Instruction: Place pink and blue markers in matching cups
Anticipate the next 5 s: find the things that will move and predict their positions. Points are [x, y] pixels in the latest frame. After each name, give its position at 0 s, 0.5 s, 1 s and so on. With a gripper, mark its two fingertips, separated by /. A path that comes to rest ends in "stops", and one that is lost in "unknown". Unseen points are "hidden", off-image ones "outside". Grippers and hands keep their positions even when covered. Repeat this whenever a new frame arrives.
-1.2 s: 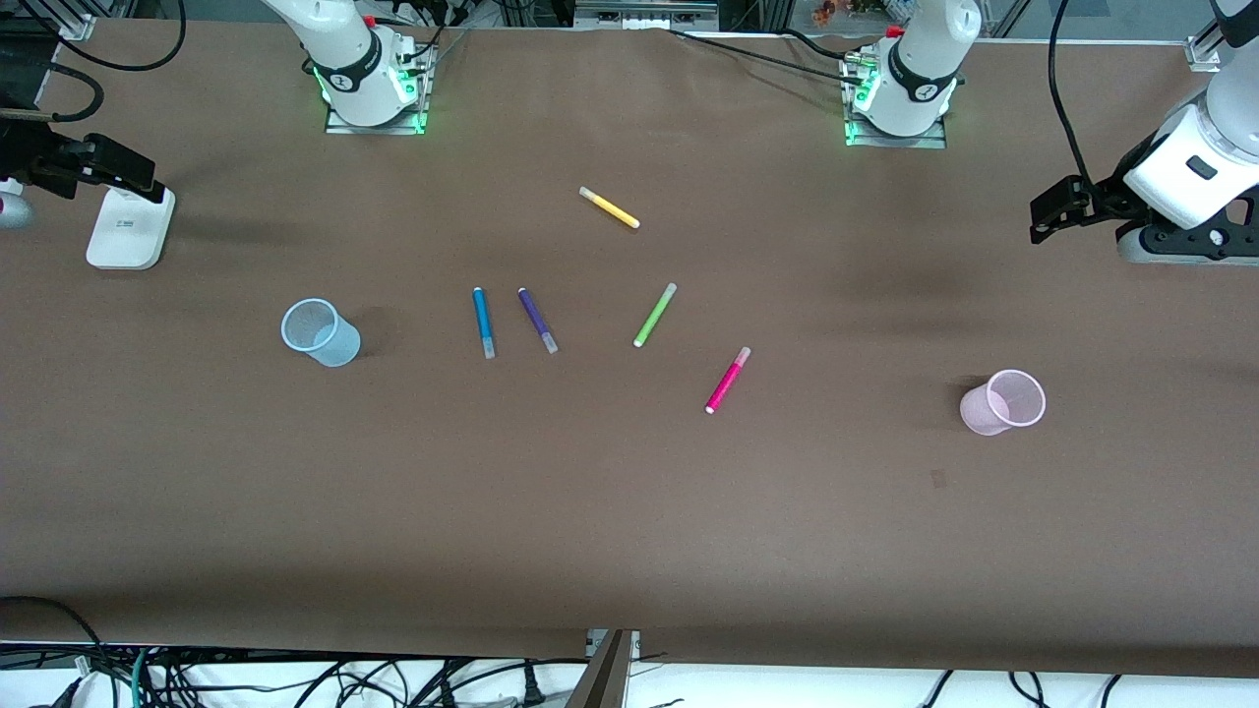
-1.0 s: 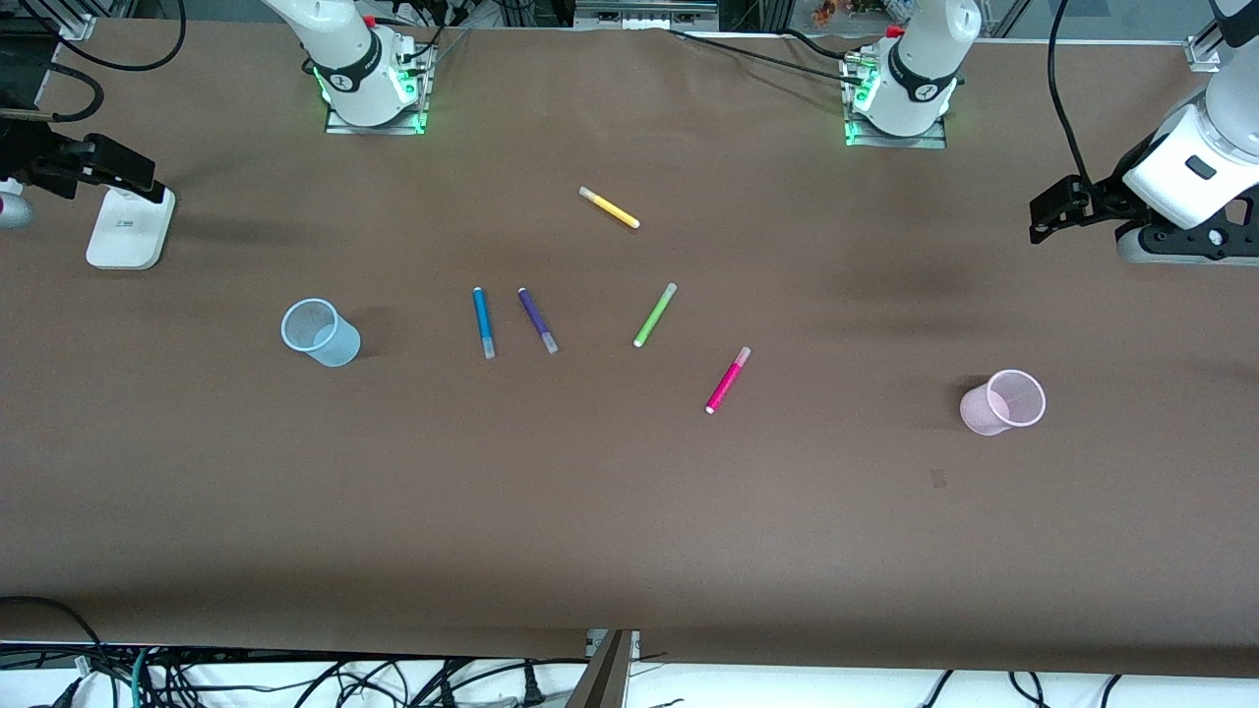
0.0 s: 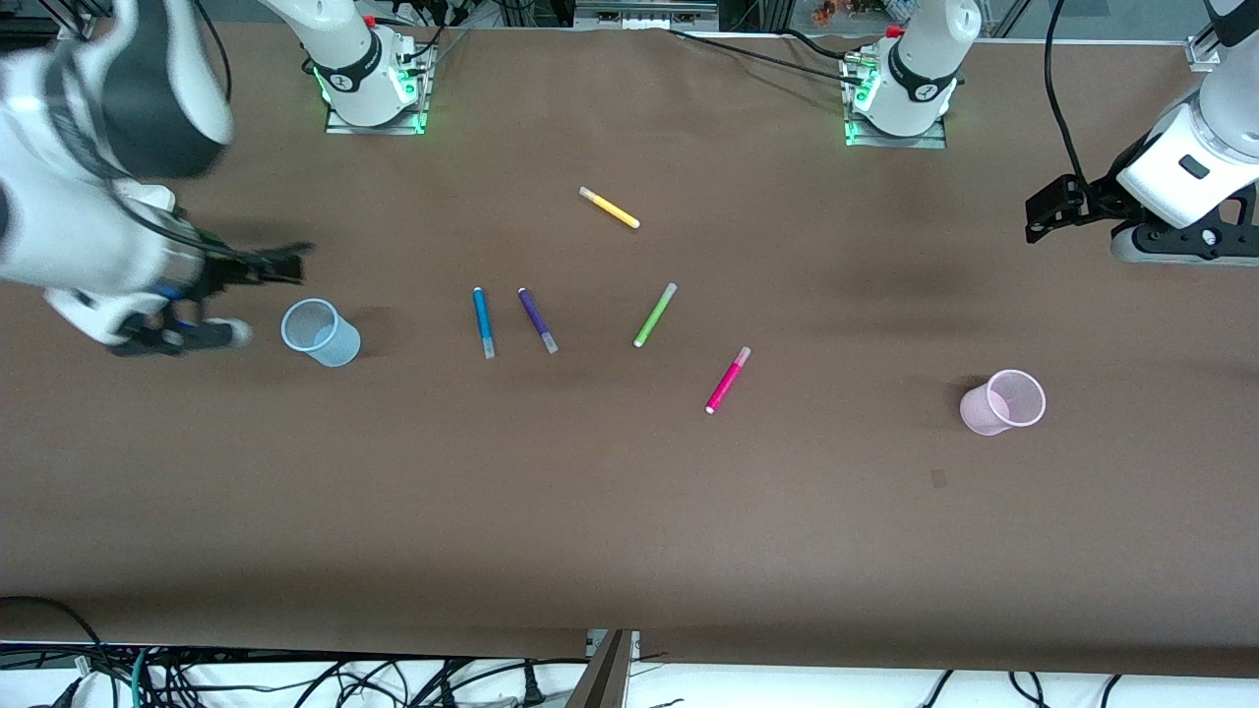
blue marker: [484, 323] [484, 323] [484, 323] [484, 323] [482, 323] [478, 323] [474, 323] hidden hidden [320, 317] [317, 319]
robot's left gripper: [1030, 236]/[1109, 239] [911, 251]/[979, 265] [774, 337]/[828, 360] [726, 355]/[770, 383] [730, 352]/[757, 370] [743, 355]/[751, 360] [856, 311]/[866, 317] [1027, 311]/[1038, 317] [1054, 339]/[1065, 345] [1039, 336]/[1070, 353] [1020, 340]/[1085, 367]
robot's right gripper: [225, 283]/[295, 277] [345, 344]/[404, 332] [422, 355]/[475, 342] [448, 350]/[498, 339] [458, 353]/[505, 342] [479, 351]/[489, 349] [470, 354]/[479, 351] [389, 339]/[396, 332] [349, 330]/[353, 320] [335, 322]/[337, 312] [325, 321]/[326, 311]

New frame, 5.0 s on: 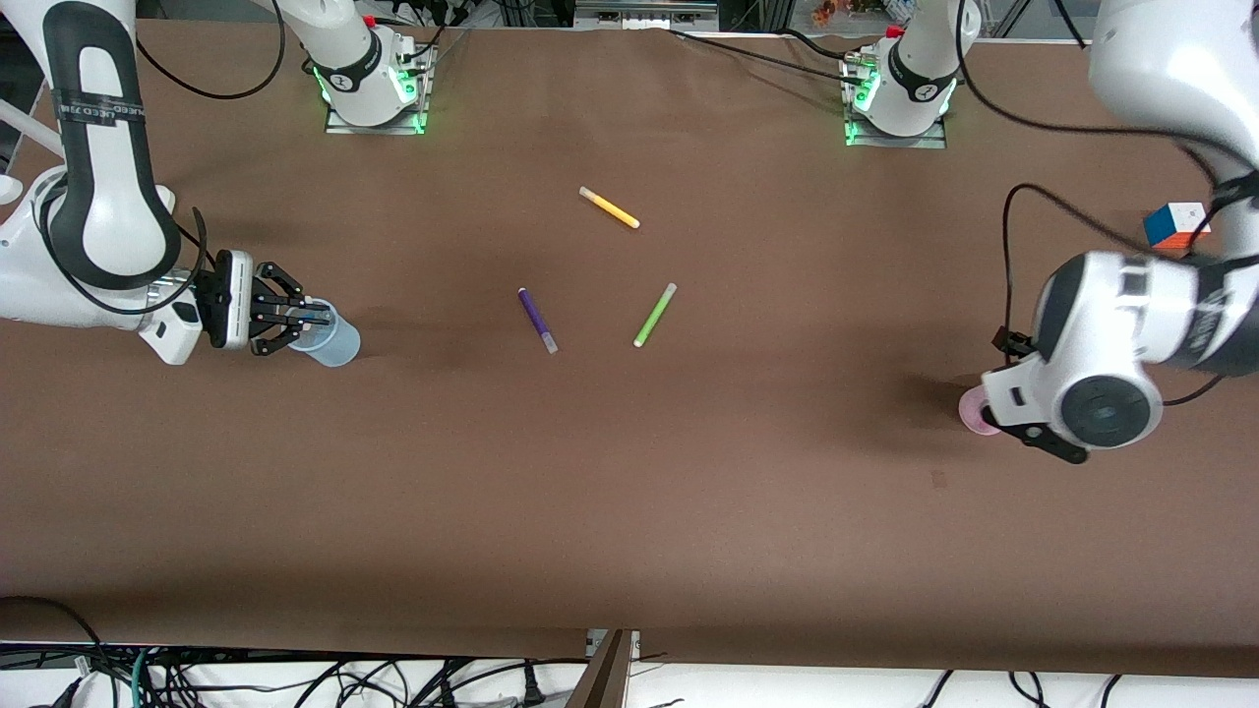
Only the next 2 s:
robot's left gripper: [1018, 339]/[1083, 367] [1056, 283]/[1135, 303] [1084, 265]/[1165, 276] [1038, 244]/[1117, 252] [1039, 243]/[1117, 250]
robot's right gripper: [325, 321]/[326, 311] [311, 340]/[320, 300] [236, 335]/[279, 290] [228, 296]/[290, 285] [127, 232]/[203, 232]

